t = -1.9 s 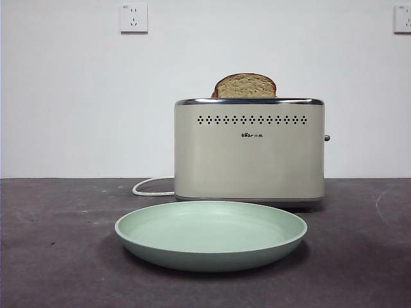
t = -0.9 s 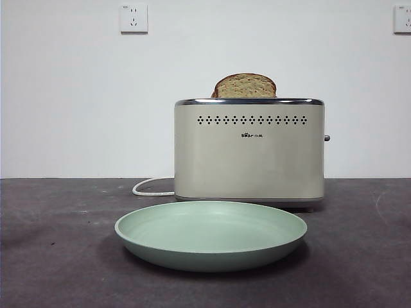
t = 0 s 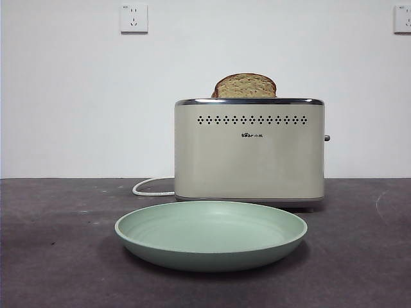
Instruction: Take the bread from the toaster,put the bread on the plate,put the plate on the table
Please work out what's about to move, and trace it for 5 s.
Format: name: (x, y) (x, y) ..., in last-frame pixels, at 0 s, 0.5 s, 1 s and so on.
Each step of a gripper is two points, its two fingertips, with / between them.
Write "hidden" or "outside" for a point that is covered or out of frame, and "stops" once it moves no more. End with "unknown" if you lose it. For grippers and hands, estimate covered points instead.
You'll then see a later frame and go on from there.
slice of bread: (245, 110) (245, 110) (245, 110) (245, 110) (245, 110) (245, 110) (245, 110) (245, 110) (247, 104) (251, 60) (241, 0)
left gripper: outside outside outside outside outside (208, 57)/(239, 45) (214, 92)/(244, 87) (224, 88)/(234, 87) (226, 82)/(228, 83) (229, 42)/(232, 42) outside

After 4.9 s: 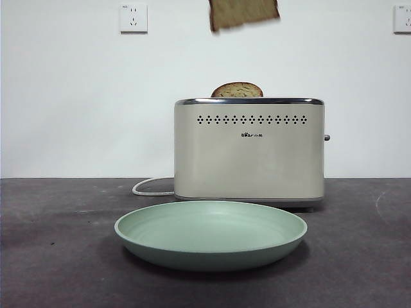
slice of bread: (241, 0) hidden hidden (79, 5) (71, 8) (72, 9) (87, 7) (143, 35) (178, 83) (186, 115) (230, 138)
light green plate: (211, 235) (211, 235) (211, 235) (211, 235) (211, 235) (210, 234) (206, 223) (188, 151) (168, 112) (168, 127) (218, 144)
right gripper: outside outside outside (299, 111)/(353, 160) (268, 180)/(317, 214) (271, 212)/(302, 224) (276, 209)/(291, 212) (271, 152)/(278, 153) (261, 113)/(268, 114) (262, 118)/(269, 119) (297, 134)/(304, 135)

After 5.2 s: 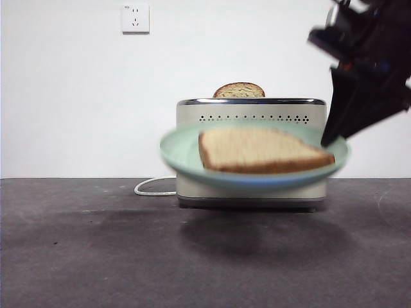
slice of bread: (261, 151) (261, 214) (261, 228) stops
light green plate: (254, 156) (254, 218) (254, 232) stops
right gripper: (323, 145)/(329, 146) (323, 211)/(329, 211) (310, 201)/(348, 213) outside outside outside outside outside outside outside outside

